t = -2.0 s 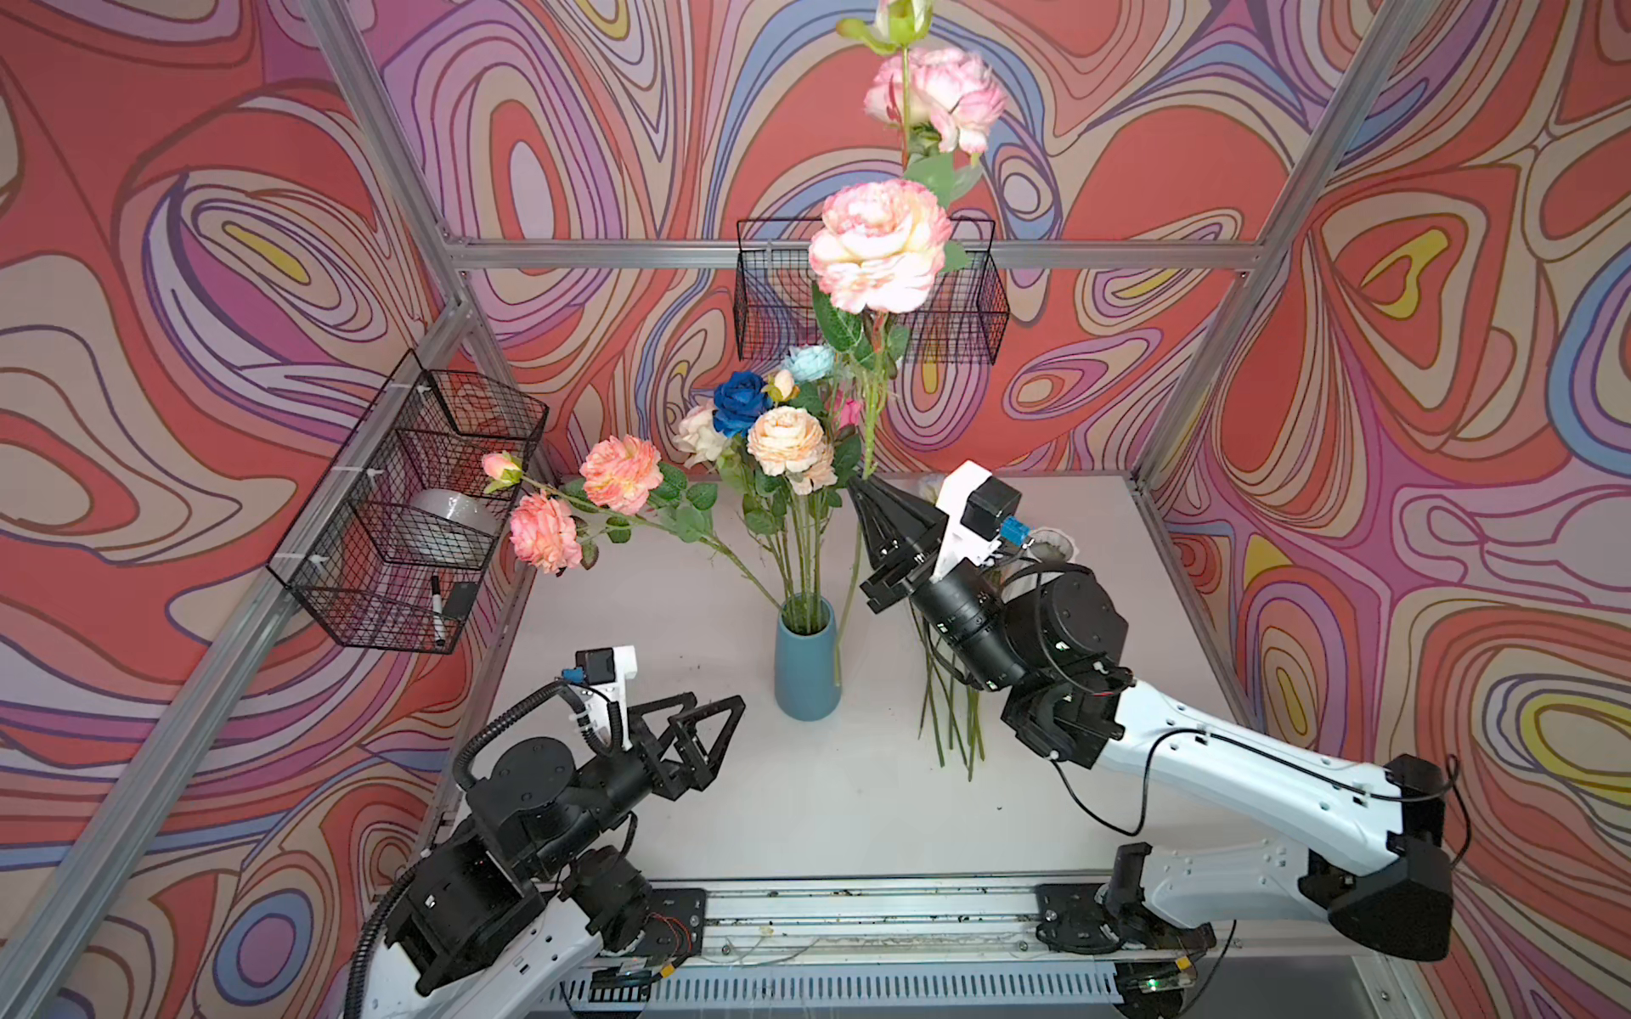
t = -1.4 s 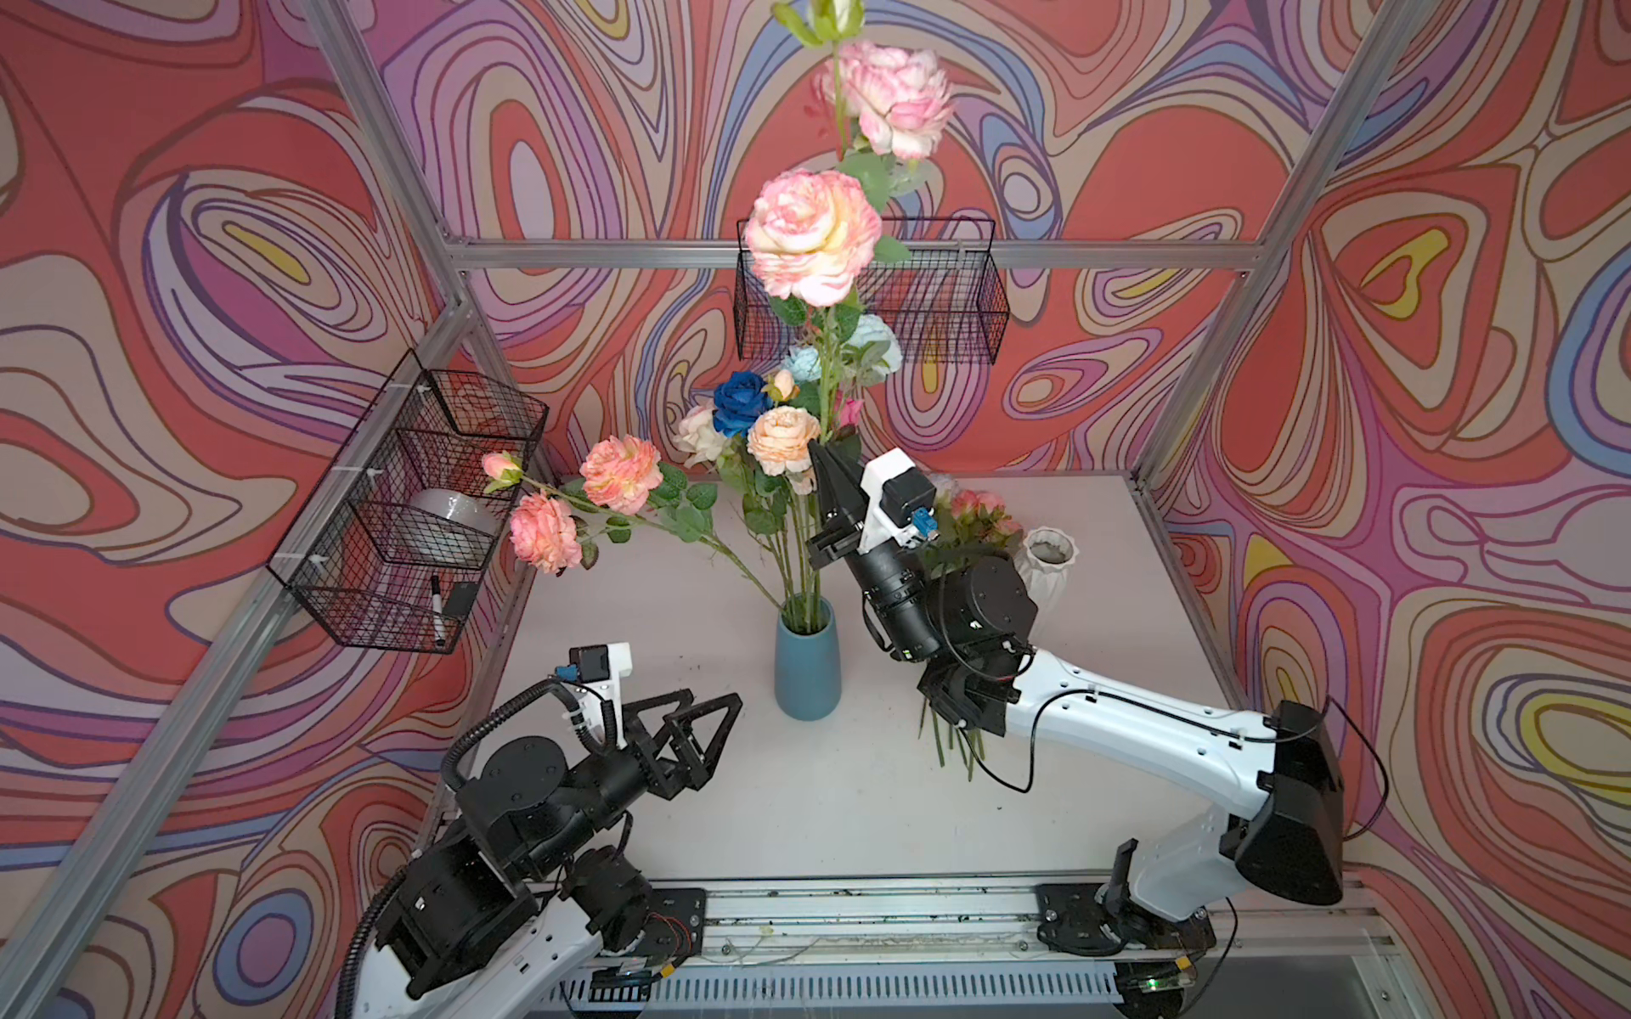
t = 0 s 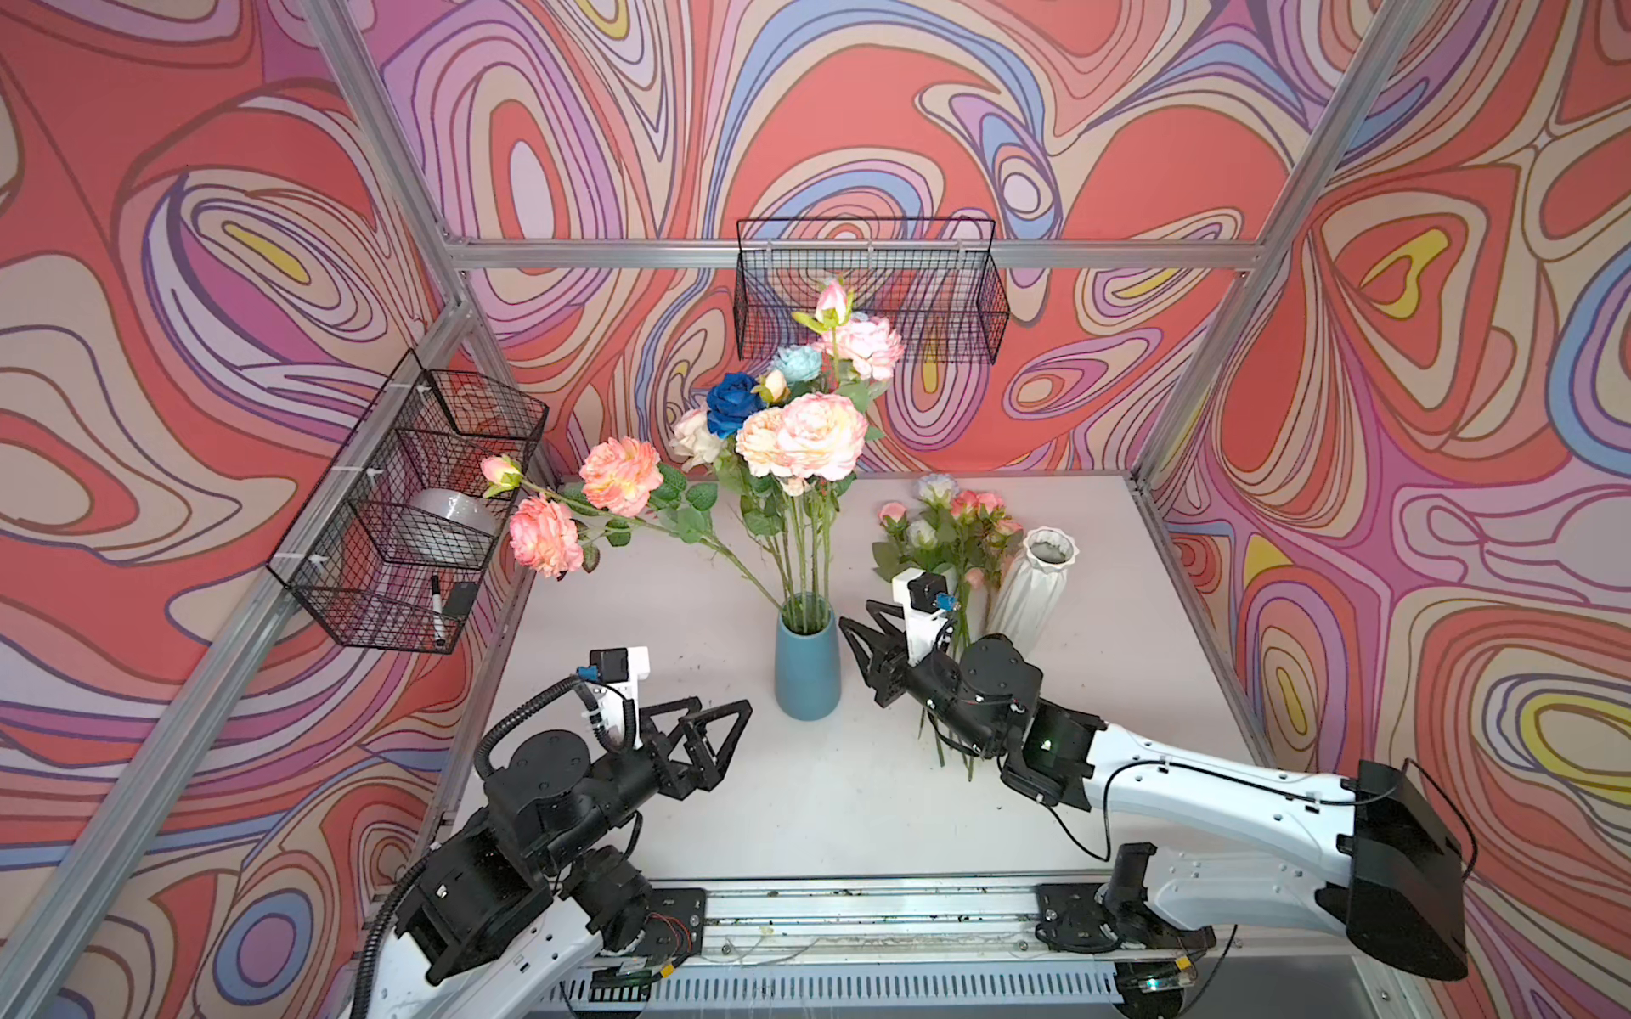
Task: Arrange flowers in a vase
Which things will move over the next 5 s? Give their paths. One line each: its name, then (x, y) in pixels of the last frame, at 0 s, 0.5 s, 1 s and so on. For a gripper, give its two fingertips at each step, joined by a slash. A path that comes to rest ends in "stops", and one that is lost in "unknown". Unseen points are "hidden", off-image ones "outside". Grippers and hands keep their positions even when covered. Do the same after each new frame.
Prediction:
pink peony stem: (828, 438) (826, 440) (830, 445) (835, 442) (841, 438) (841, 438) (841, 438) (841, 438) (819, 416) (814, 391) (808, 373)
teal vase: (808, 662) (808, 662) (808, 662) (808, 662) (808, 662) (808, 662) (808, 662) (808, 662) (800, 650) (795, 637) (791, 627)
coral peony stem: (619, 509) (619, 509) (619, 509) (619, 509) (619, 509) (619, 509) (619, 509) (619, 509) (619, 473) (629, 439) (645, 414)
cream peony stem: (777, 466) (777, 466) (777, 466) (777, 466) (777, 466) (777, 466) (777, 466) (777, 466) (761, 444) (759, 417) (756, 396)
dark blue rose: (752, 453) (752, 453) (752, 453) (752, 453) (752, 453) (752, 453) (752, 453) (752, 453) (742, 437) (748, 420) (754, 407)
light blue flower stem: (815, 408) (828, 401) (827, 400) (826, 400) (826, 400) (826, 400) (826, 400) (826, 400) (822, 386) (827, 376) (832, 370)
robot's left gripper: (702, 701)/(749, 706) (706, 699)/(753, 703) (705, 699)/(752, 704) (710, 701)/(757, 704) (714, 701)/(763, 703) (715, 701)/(764, 702) (718, 701)/(767, 702) (719, 701)/(769, 702) (719, 701)/(769, 702) (709, 655)/(757, 648) (768, 554)/(789, 532)
robot's right gripper: (841, 621)/(864, 606) (810, 549)/(836, 532) (815, 549)/(815, 549) (812, 581)/(838, 562) (839, 677)/(880, 646) (822, 746)/(864, 718) (815, 738)/(861, 713) (806, 723)/(849, 702) (793, 714)/(833, 695) (798, 716)/(839, 697) (811, 495)/(842, 486)

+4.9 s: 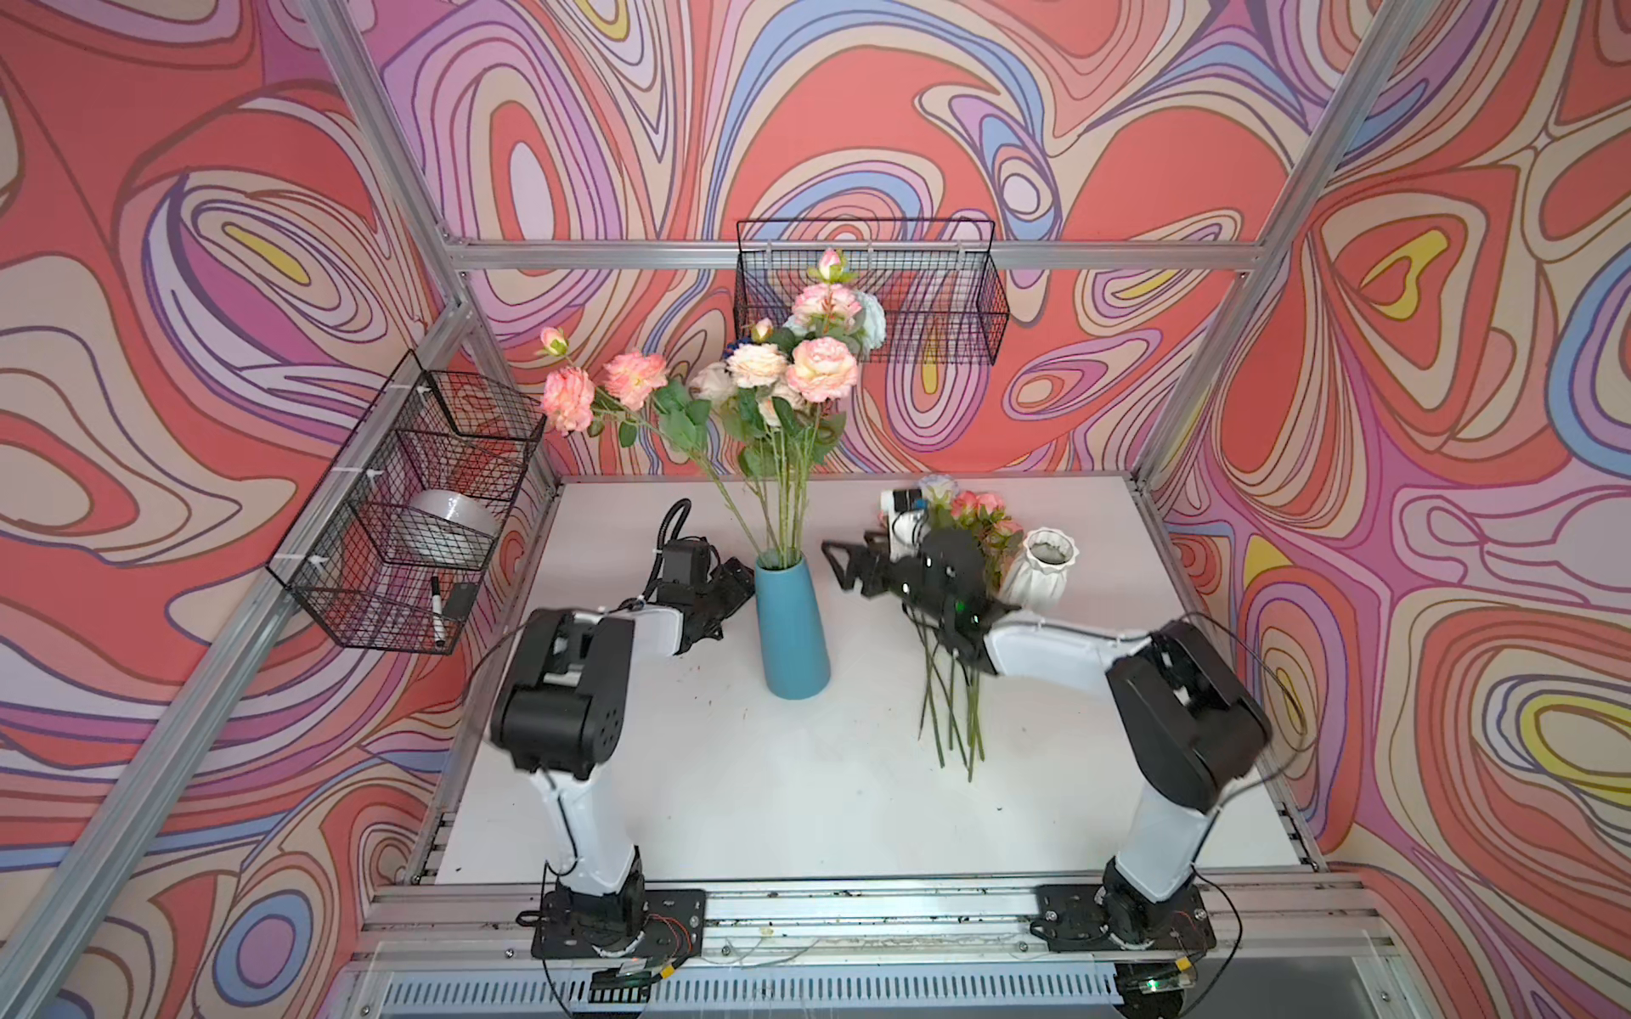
pink peony stem: (815, 372) (780, 376) (754, 383) (770, 406) (806, 448) (810, 473) (826, 527) (846, 551) (858, 539) (876, 523) (906, 500)
teal vase: (793, 627) (783, 630) (775, 634) (778, 647) (783, 656) stops
coral peony stem: (640, 415) (667, 411) (687, 405) (681, 394) (683, 393) (686, 398) (693, 405) stops
cream peony stem: (762, 395) (731, 401) (707, 408) (716, 427) (737, 460) (732, 486) (732, 506) (740, 513) (750, 511) stops
dark blue rose: (757, 408) (743, 406) (734, 406) (752, 413) (768, 439) (759, 455) (759, 469) (765, 472) (773, 469) (784, 465) (799, 459)
light blue flower stem: (833, 369) (826, 371) (824, 374) (843, 390) (868, 414) (868, 425) (861, 441) (861, 448) (868, 447) (880, 445) (898, 438)
robot's left gripper: (730, 597)/(761, 568) (807, 536)/(827, 522) (793, 540)/(817, 528) (789, 544)/(819, 535) (781, 554)/(817, 547) (775, 561)/(814, 552) (778, 565)/(818, 558) (773, 565)/(817, 558) (770, 552)/(813, 544) (775, 548)/(817, 540) (727, 532)/(761, 521)
robot's right gripper: (821, 546)/(860, 536) (788, 524)/(813, 514) (772, 530)/(804, 518) (771, 535)/(807, 523) (769, 547)/(811, 535) (774, 551)/(820, 538) (781, 555)/(831, 543) (781, 554)/(832, 543) (782, 548)/(829, 539) (784, 544)/(828, 537) (830, 503)/(879, 506)

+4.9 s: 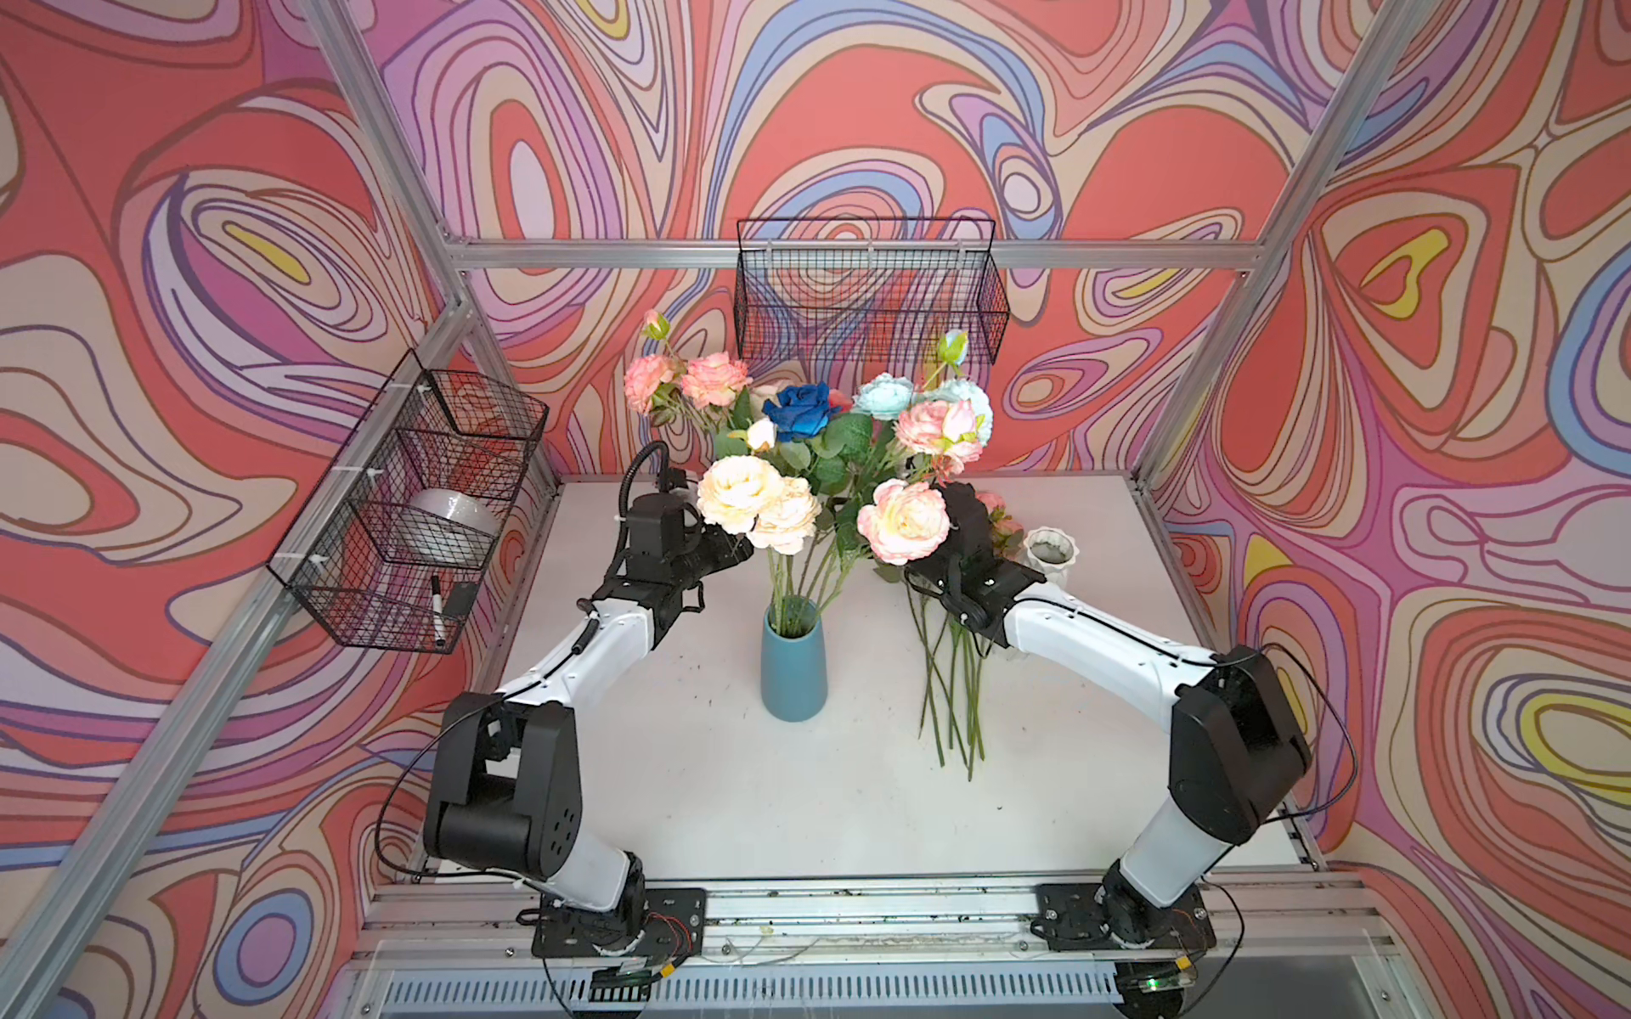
pink peony stem: (905, 502) (910, 494) (907, 492) (907, 492) (890, 487) (849, 470) (817, 451) (805, 428) (789, 388) (781, 372) (773, 361)
teal vase: (793, 660) (793, 660) (793, 660) (793, 660) (793, 660) (794, 660) (797, 659) (789, 630) (778, 585) (773, 564) (770, 547)
coral peony stem: (696, 408) (696, 408) (698, 408) (698, 408) (698, 408) (682, 419) (649, 439) (647, 411) (646, 370) (642, 351) (640, 336)
cream peony stem: (757, 509) (775, 487) (800, 476) (800, 476) (798, 474) (780, 470) (745, 467) (729, 448) (724, 407) (718, 393) (714, 383)
dark blue rose: (798, 461) (803, 451) (803, 448) (803, 448) (803, 447) (790, 444) (761, 441) (750, 416) (744, 374) (739, 360) (734, 349)
light blue flower stem: (900, 441) (889, 425) (889, 425) (889, 425) (891, 427) (874, 424) (827, 410) (803, 389) (799, 350) (808, 334) (815, 321)
robot's left gripper: (725, 532)/(758, 520) (716, 537)/(758, 520) (697, 556)/(740, 532) (691, 617)/(730, 587) (700, 625)/(738, 594) (723, 626)/(761, 599) (726, 625)/(764, 599) (697, 631)/(738, 601) (686, 658)/(728, 627) stops
robot's right gripper: (826, 503)/(875, 505) (852, 502)/(905, 512) (884, 549)/(938, 561) (862, 627)/(906, 622) (812, 598)/(851, 594) (807, 607)/(830, 604) (808, 602)/(816, 600) (797, 581)/(804, 579) (790, 505)/(796, 504) (777, 492)/(793, 489) (772, 492)/(797, 488)

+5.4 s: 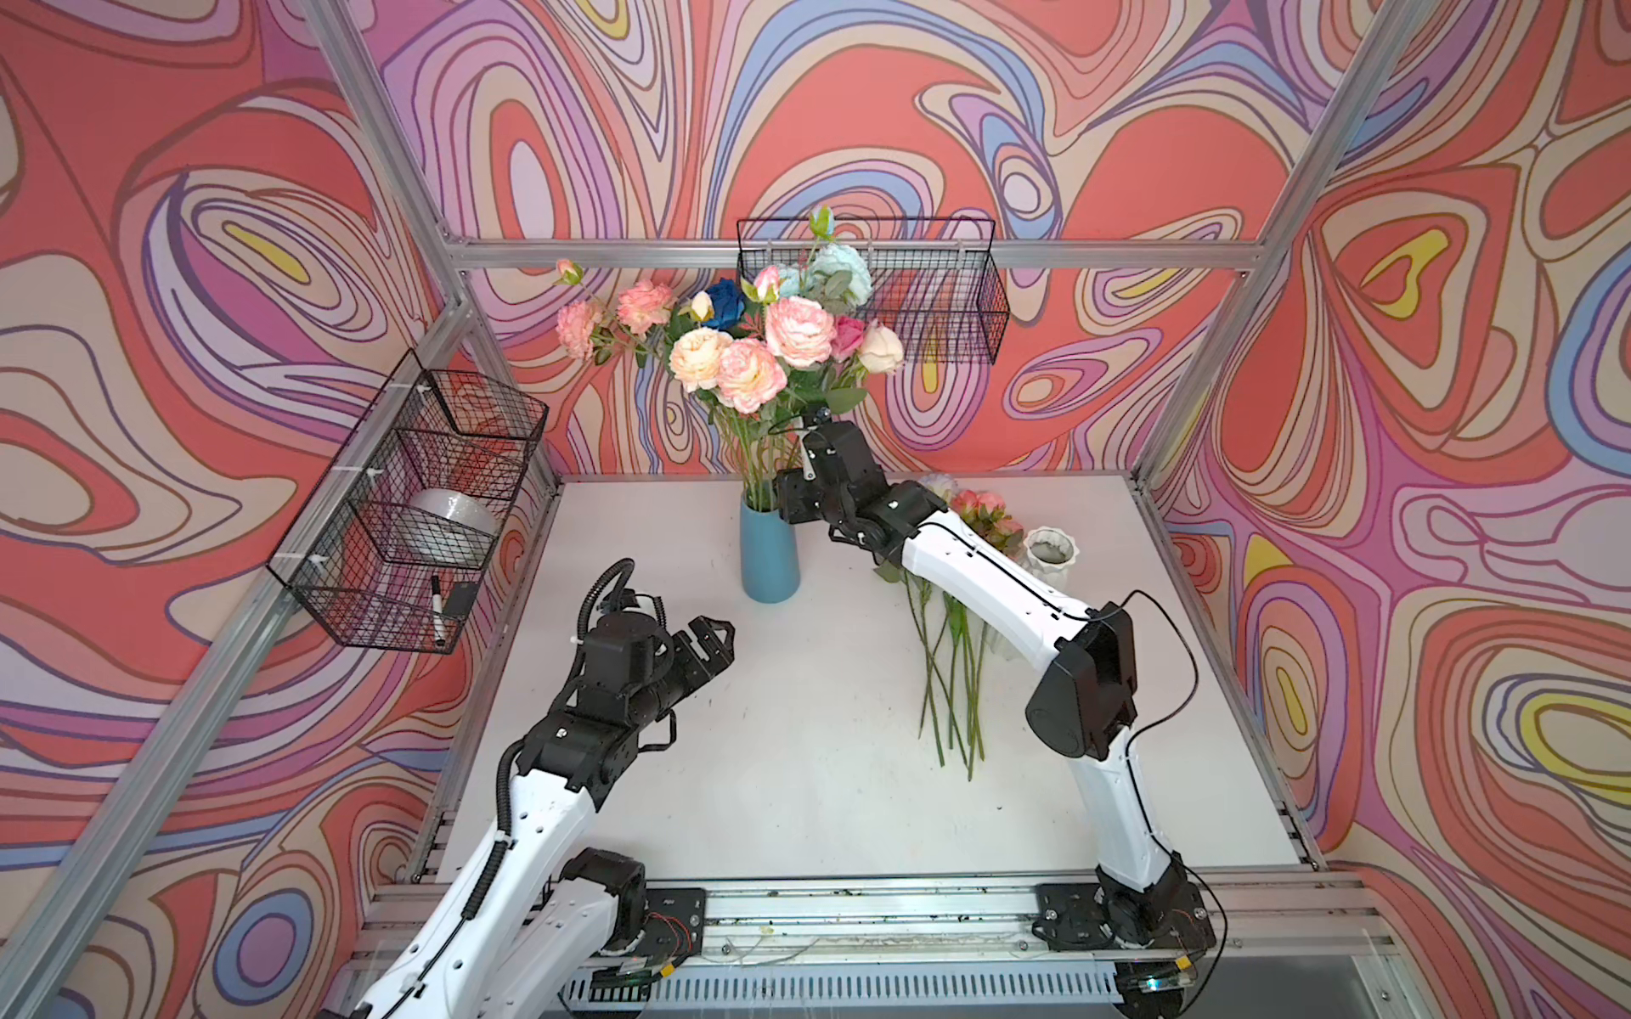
pink peony stem: (767, 367) (836, 359) stops
white ribbed vase: (1029, 594) (1029, 594) (1029, 595) (1027, 592) (1017, 572) (1002, 544) (965, 485) (951, 461) stops
cream peony stem: (714, 385) (737, 387) (792, 421) (836, 449) stops
robot's left gripper: (685, 660)/(731, 627) (685, 660)/(730, 627) (696, 663)/(741, 631) (706, 665)/(750, 634) (706, 664)/(749, 634) (702, 669)/(746, 639) (701, 673)/(746, 643) (702, 674)/(747, 644) (708, 673)/(753, 643) (722, 675)/(764, 650) (736, 680)/(774, 656)
robot's right gripper: (775, 483)/(808, 478) (817, 549)/(853, 544) (919, 594)/(968, 593) (1030, 547)/(1103, 565) (1023, 543)/(1079, 556) (1050, 540)/(1066, 543) (1025, 537)/(1076, 547) (986, 520)/(1035, 534) (976, 477)/(1003, 505) (1000, 459)/(1020, 486) (995, 439)/(1017, 461)

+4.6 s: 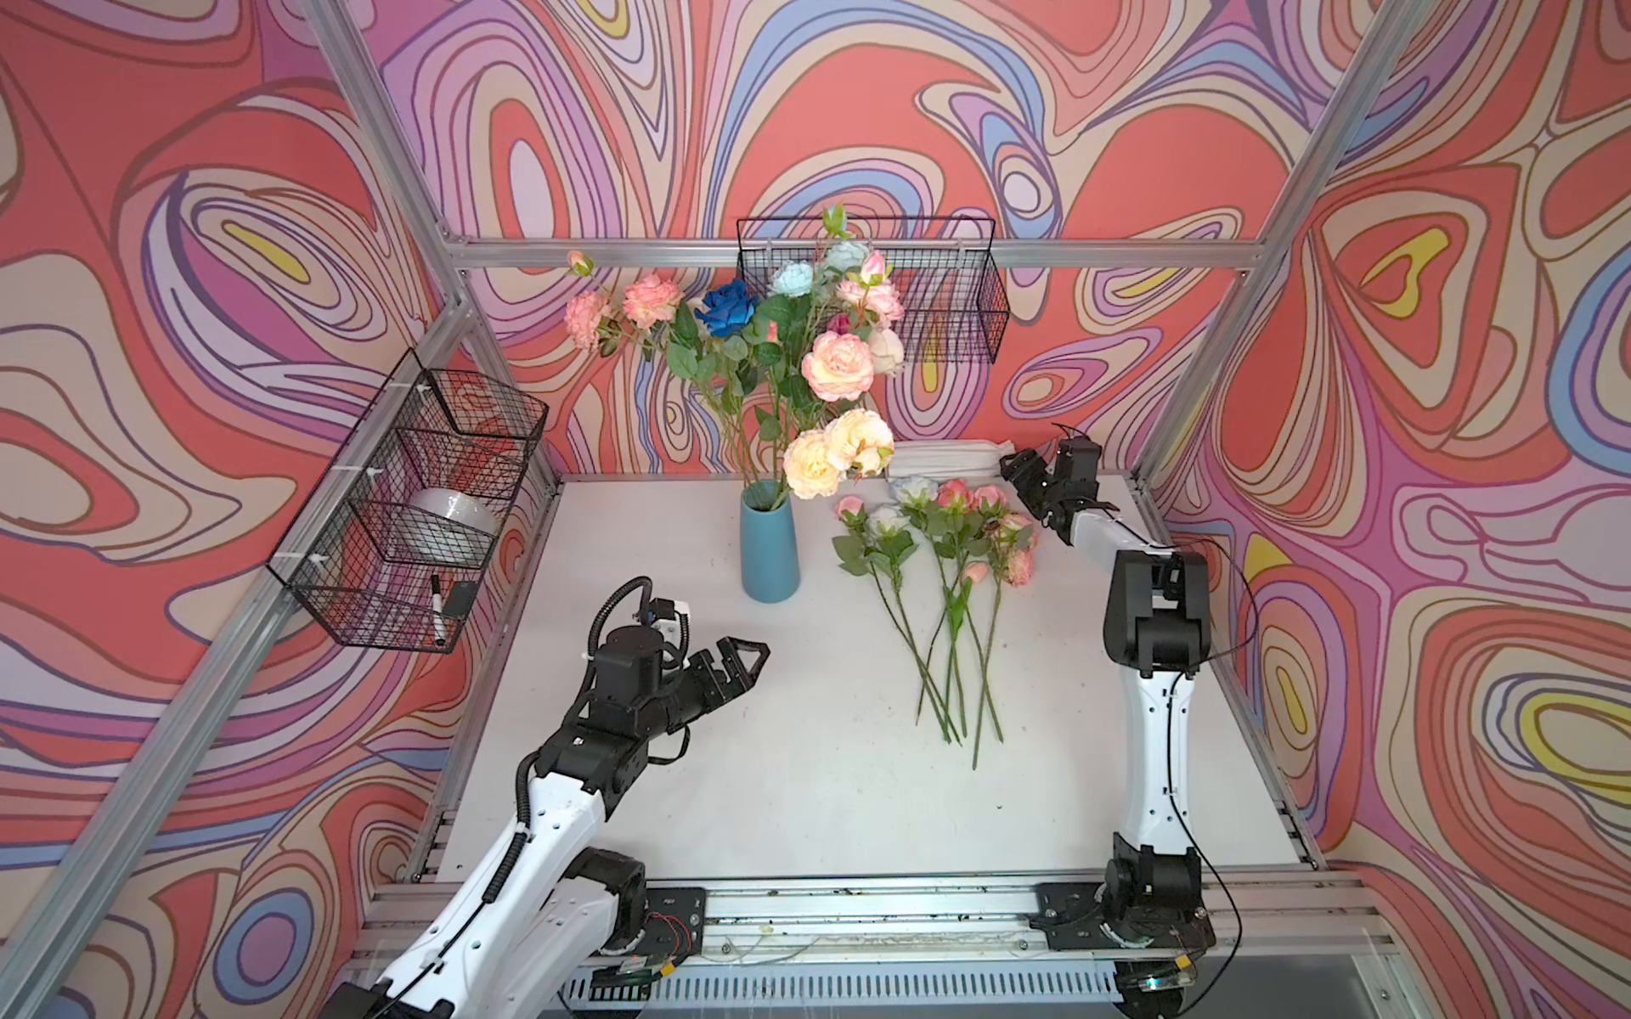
white ribbed vase: (951, 461) (945, 461) (945, 461) (945, 461) (943, 461) (925, 469) (920, 461) (934, 453) (917, 519) (870, 656) (840, 715)
robot's right gripper: (1002, 458)/(1022, 485) (997, 439)/(1018, 460) (998, 434)/(1022, 453) (994, 445)/(1009, 458) (992, 456)/(997, 462) (967, 466)/(967, 467) (961, 442)/(963, 443) (983, 411)/(986, 412) (950, 491)/(953, 491) (863, 631)/(867, 629) (818, 681)/(832, 670)

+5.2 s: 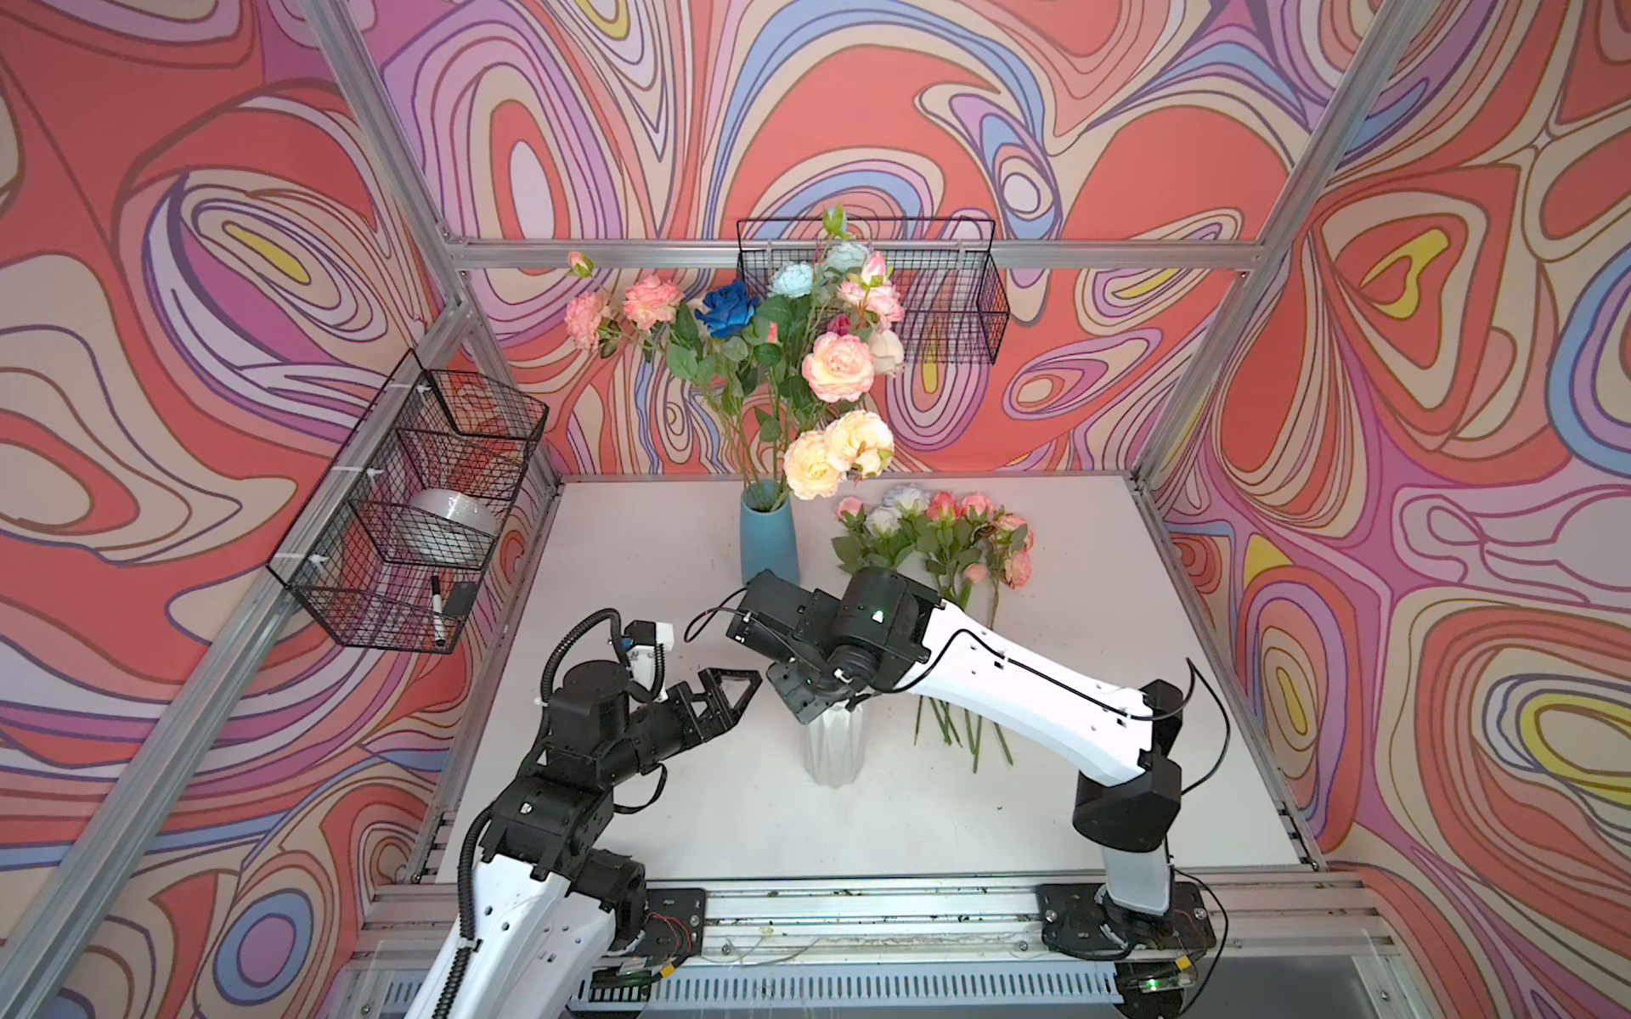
coral pink rose: (958, 583) (958, 583) (958, 583) (963, 583) (989, 538) (976, 600) (969, 619) (968, 619) (968, 619) (979, 614) (1002, 408)
robot's right gripper: (796, 686)/(828, 661) (911, 645)/(946, 634) (962, 623)/(985, 623) (959, 631)/(964, 631) (986, 588)/(986, 588) (970, 639)/(994, 641) (968, 653)/(988, 655) (970, 672)/(986, 673) (972, 687)/(983, 688) (979, 678)/(979, 678) (974, 559)/(974, 559)

